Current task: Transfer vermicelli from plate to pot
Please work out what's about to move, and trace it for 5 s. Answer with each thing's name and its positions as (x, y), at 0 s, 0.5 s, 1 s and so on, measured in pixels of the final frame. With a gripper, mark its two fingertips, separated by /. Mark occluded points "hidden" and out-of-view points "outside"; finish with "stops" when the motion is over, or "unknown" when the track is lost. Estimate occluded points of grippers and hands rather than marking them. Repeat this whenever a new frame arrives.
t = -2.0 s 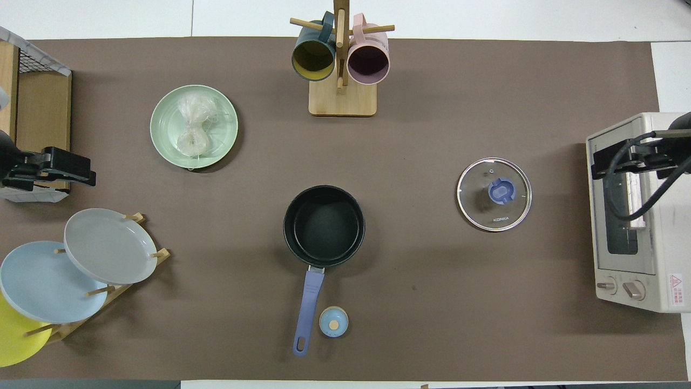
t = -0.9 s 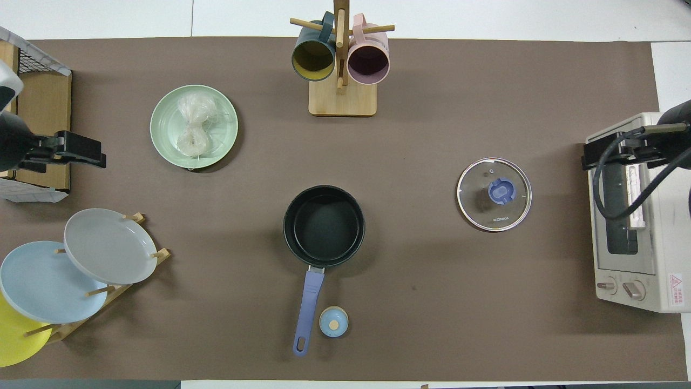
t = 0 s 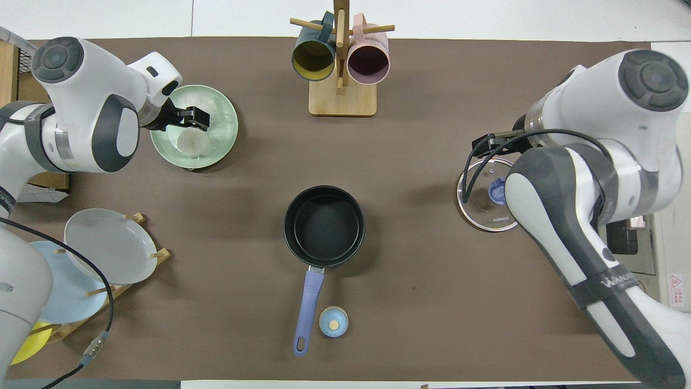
white vermicelli bundle: (195, 124) (195, 124) (195, 124) (191, 129) (219, 163) (309, 225) (317, 232) (322, 231) stops
glass lid with blue knob: (493, 194) (493, 194) (493, 194) (493, 194) (492, 192) (501, 181) (495, 176) (484, 178) (480, 178) (437, 189) (392, 200)
robot's left gripper: (202, 124)/(163, 125) (214, 129)/(179, 122) (201, 129)/(190, 126) (188, 120)/(177, 118) (223, 154)/(210, 155) (307, 218)/(295, 219) (316, 225)/(305, 226) (326, 226)/(316, 227) (325, 216)/(299, 218) (248, 158)/(199, 161) (148, 166)/(94, 163)
robot's right gripper: (526, 147)/(481, 152) (512, 174)/(473, 183) (516, 182)/(480, 195) (511, 186)/(483, 196) (510, 186)/(485, 195) (519, 172)/(493, 182) (515, 164)/(485, 174) (504, 168)/(473, 176) (502, 167)/(471, 176) (464, 178)/(430, 183) (367, 208)/(333, 208)

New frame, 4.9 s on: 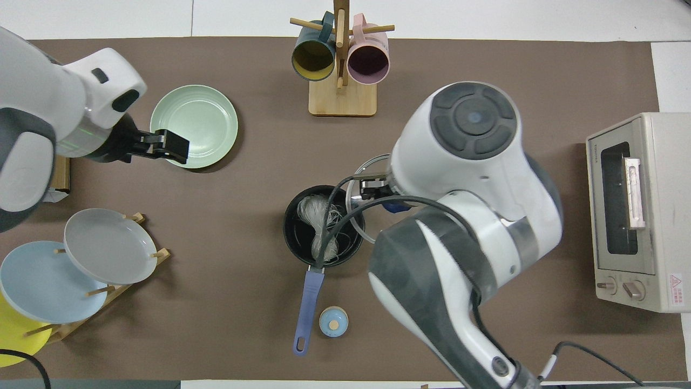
glass lid with blue knob: (392, 200) hidden hidden hidden hidden (323, 225) stops
robot's left gripper: (152, 164)/(98, 161) (133, 174)/(77, 173) (136, 175)/(82, 174) (133, 181)/(77, 180) (134, 185)/(79, 185) (132, 185)/(77, 184) (123, 182)/(67, 182) stops
robot's right gripper: (380, 203)/(346, 203) (335, 222)/(303, 222) (333, 219)/(302, 218) (338, 220)/(308, 220) (340, 218)/(310, 218) (338, 221)/(308, 219) (338, 223)/(309, 222) (339, 225)/(309, 223) (340, 225)/(309, 223) (354, 213)/(310, 209) (465, 160)/(415, 158)

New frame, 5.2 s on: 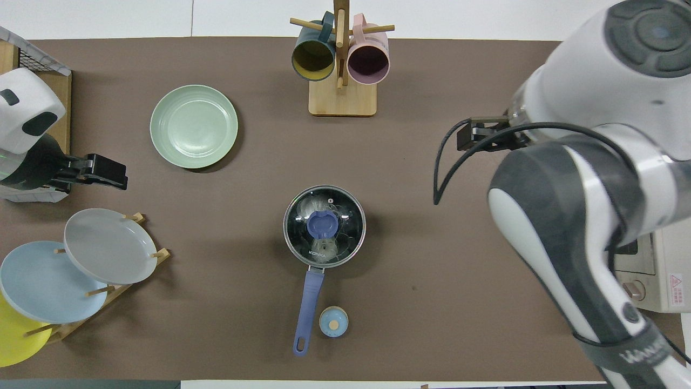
robot's right gripper: (522, 151)/(467, 150) (613, 165)/(550, 166) (648, 178)/(588, 182) (663, 178)/(603, 182) (667, 192)/(606, 196) (685, 184)/(624, 186) (686, 183)/(625, 185) (686, 183)/(625, 185) (680, 177)/(619, 180) (674, 177)/(614, 180) (674, 176)/(614, 179)

